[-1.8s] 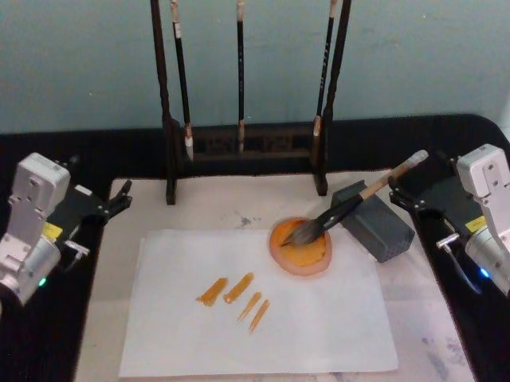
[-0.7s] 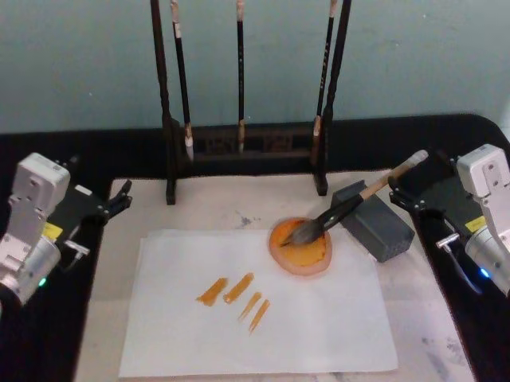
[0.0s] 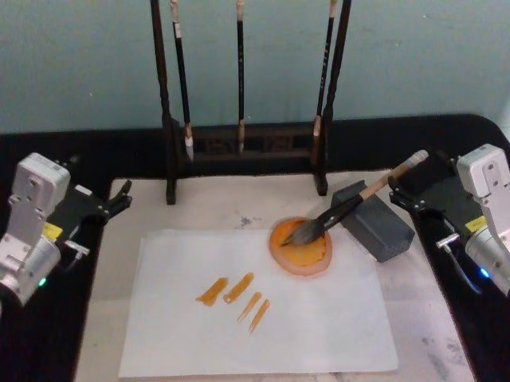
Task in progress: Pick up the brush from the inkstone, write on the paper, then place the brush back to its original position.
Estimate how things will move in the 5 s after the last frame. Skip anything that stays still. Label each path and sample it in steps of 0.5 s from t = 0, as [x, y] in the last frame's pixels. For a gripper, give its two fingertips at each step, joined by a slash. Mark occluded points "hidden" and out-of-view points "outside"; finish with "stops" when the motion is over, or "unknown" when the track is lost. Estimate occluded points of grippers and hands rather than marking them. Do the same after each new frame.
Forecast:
robot's right gripper: [391, 177]/[437, 151] [391, 177]/[437, 151] [401, 169]/[442, 161] [415, 169]/[439, 183] [414, 165]/[428, 188] [398, 150]/[411, 172] [397, 148]/[411, 169] [397, 146]/[411, 168] [398, 149]/[408, 165] [403, 156]/[406, 161] [404, 157]/[406, 161]

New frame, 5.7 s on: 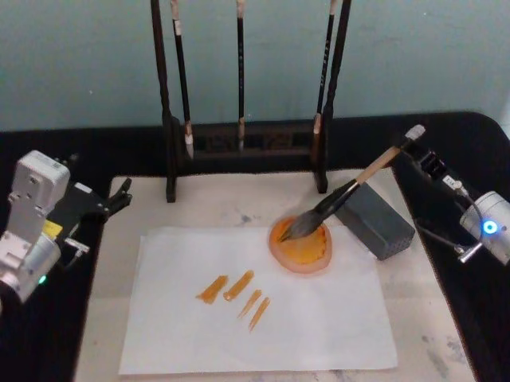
large calligraphy brush: [347, 189] [341, 171] [323, 171] [293, 207] [280, 234] [280, 250] [293, 238] [288, 239] [277, 247] [274, 248] [285, 238]
robot's right gripper: [398, 137]/[401, 141] [395, 109]/[399, 111] [355, 95]/[361, 93] [304, 140]/[310, 134] [286, 168]/[291, 162] [284, 183]/[290, 177] [295, 174]/[302, 168] [295, 170]/[301, 164] [280, 178]/[286, 171] [276, 187]/[282, 180] [288, 178]/[294, 172]

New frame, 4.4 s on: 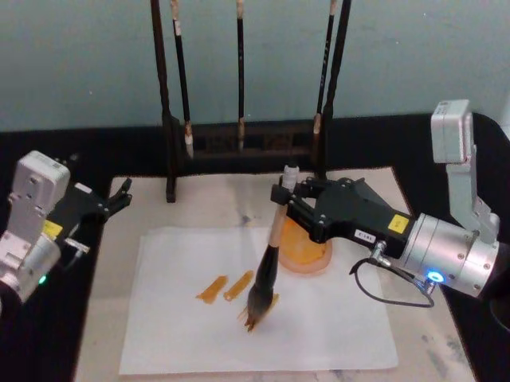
large calligraphy brush: [272, 250] [283, 240] [288, 225] [287, 218] [298, 200] [321, 184] [341, 189] [353, 203] [348, 205] stops
robot's right gripper: [274, 187]/[280, 180] [286, 180]/[292, 174] [297, 163]/[303, 157] [304, 148]/[310, 143] [314, 135]/[320, 131] [369, 108]/[374, 110] [400, 135]/[402, 140] [411, 154]/[413, 160] [403, 156]/[405, 161] [399, 152]/[402, 158] [396, 152]/[399, 157]

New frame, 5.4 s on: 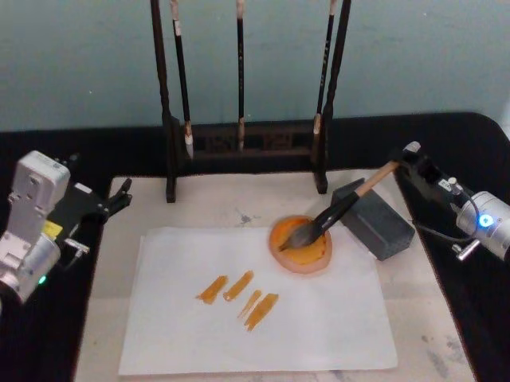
robot's right gripper: [396, 153]/[399, 158] [397, 154]/[399, 159] [397, 155]/[399, 161] [398, 155]/[400, 161] [398, 155]/[400, 161] [397, 156]/[400, 161] [396, 154]/[400, 162] [392, 146]/[402, 168] [393, 145]/[407, 175] [406, 148]/[435, 168] [396, 150]/[443, 148]

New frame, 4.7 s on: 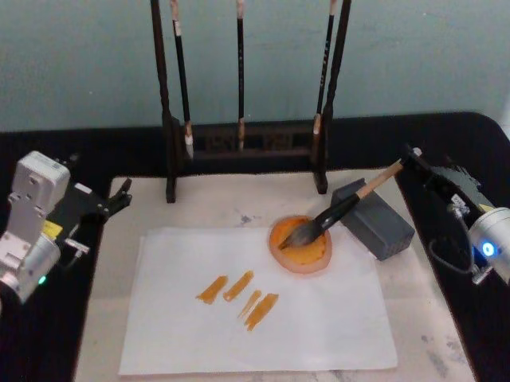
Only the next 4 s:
robot's right gripper: [406, 148]/[444, 158] [386, 152]/[436, 144] [372, 155]/[422, 139] stops

